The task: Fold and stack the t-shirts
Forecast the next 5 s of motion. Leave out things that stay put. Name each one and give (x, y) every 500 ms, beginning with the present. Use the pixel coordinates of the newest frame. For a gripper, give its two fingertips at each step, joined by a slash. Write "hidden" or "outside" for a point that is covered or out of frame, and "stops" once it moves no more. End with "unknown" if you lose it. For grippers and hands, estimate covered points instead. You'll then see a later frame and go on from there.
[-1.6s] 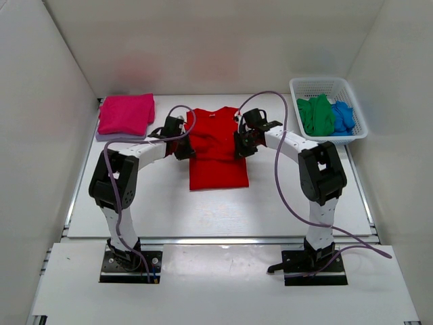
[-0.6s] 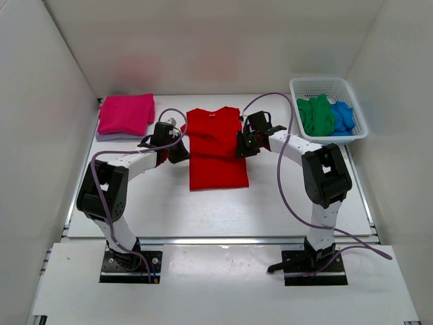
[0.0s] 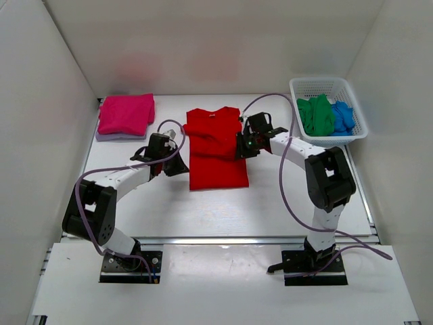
red t-shirt: (216, 149) (216, 149) (216, 149) (216, 149) (217, 149) (218, 156) (216, 176) (214, 182) (213, 175) (214, 169) (215, 168)
robot's left gripper: (188, 170)/(189, 170) (190, 176)/(191, 176) (185, 190)/(193, 188) (185, 186)/(194, 184) (192, 184)/(194, 183) (191, 187)/(191, 187) (182, 208)/(182, 208) (179, 217)/(179, 217) (182, 199)/(182, 199) (183, 177)/(183, 177) (184, 165)/(184, 165)
robot's right gripper: (235, 158)/(238, 158) (237, 141)/(241, 140) (245, 172)/(253, 171) (243, 178)/(251, 179) (240, 182)/(245, 182) (244, 191)/(244, 191) (243, 216)/(243, 216) (245, 216)/(245, 216) (245, 198)/(245, 198) (243, 176)/(243, 176) (243, 161)/(243, 161)

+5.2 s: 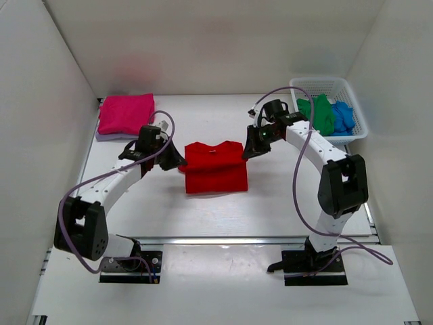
red t-shirt: (215, 168) (214, 166) (213, 163) (212, 161) (211, 159) (209, 158) (209, 158) (209, 158) (209, 157) (207, 153) (207, 150)
robot's left gripper: (186, 162)/(186, 162) (186, 152)/(186, 152) (183, 151)/(183, 151) (182, 152)/(182, 152) (178, 149)/(180, 148) (169, 139)/(178, 133) (173, 144)/(183, 139) (177, 146)/(183, 144) (182, 141)/(182, 141) (185, 135)/(185, 135) (178, 133)/(188, 128)
robot's right gripper: (243, 158)/(243, 158) (241, 150)/(241, 150) (238, 146)/(238, 146) (233, 141)/(233, 141) (228, 137)/(232, 137) (219, 125)/(226, 124) (226, 135)/(233, 133) (226, 133)/(233, 130) (224, 134)/(227, 133) (225, 136)/(228, 134) (229, 130)/(230, 130)

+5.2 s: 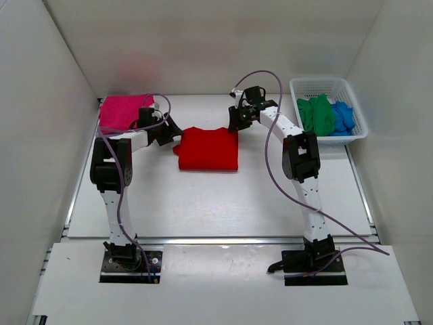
red t-shirt: (208, 149) (208, 149) (208, 149) (212, 150) (208, 148) (184, 119) (164, 108) (150, 104) (137, 100) (129, 98) (125, 98)
robot's left gripper: (172, 139)/(183, 132) (172, 144)/(184, 138) (175, 149)/(188, 143) (187, 149)/(196, 145) (189, 145)/(190, 144) (175, 98)/(177, 98) (156, 101)/(158, 100) (121, 93)/(123, 92) (119, 86)/(121, 85) (111, 82)/(112, 81) (104, 84)/(106, 83)
robot's right gripper: (229, 130)/(232, 129) (227, 134)/(239, 130) (235, 129)/(250, 125) (245, 128)/(262, 124) (250, 130)/(267, 126) (256, 122)/(274, 117) (258, 123)/(276, 118) (252, 135)/(269, 131) (249, 140)/(265, 136) (247, 142)/(263, 137) (243, 146)/(260, 141)

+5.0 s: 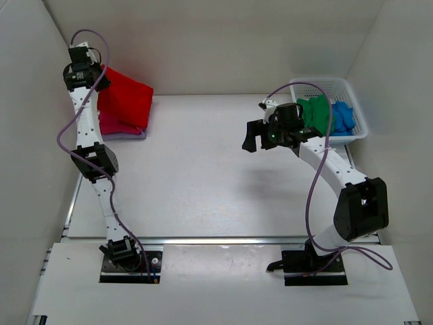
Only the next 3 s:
red t-shirt: (124, 97) (129, 105) (126, 109) stops
robot's left gripper: (104, 84)/(106, 83) (103, 95)/(105, 94) (96, 106)/(98, 105) (83, 115)/(98, 109) (102, 109)/(120, 104) (116, 134)/(137, 129) (126, 155)/(147, 149)
robot's right gripper: (243, 146)/(260, 141) (244, 148)/(260, 143) (240, 148)/(257, 143) (239, 147)/(258, 143) (259, 140)/(279, 140) (265, 146)/(287, 145) (266, 151)/(289, 149)

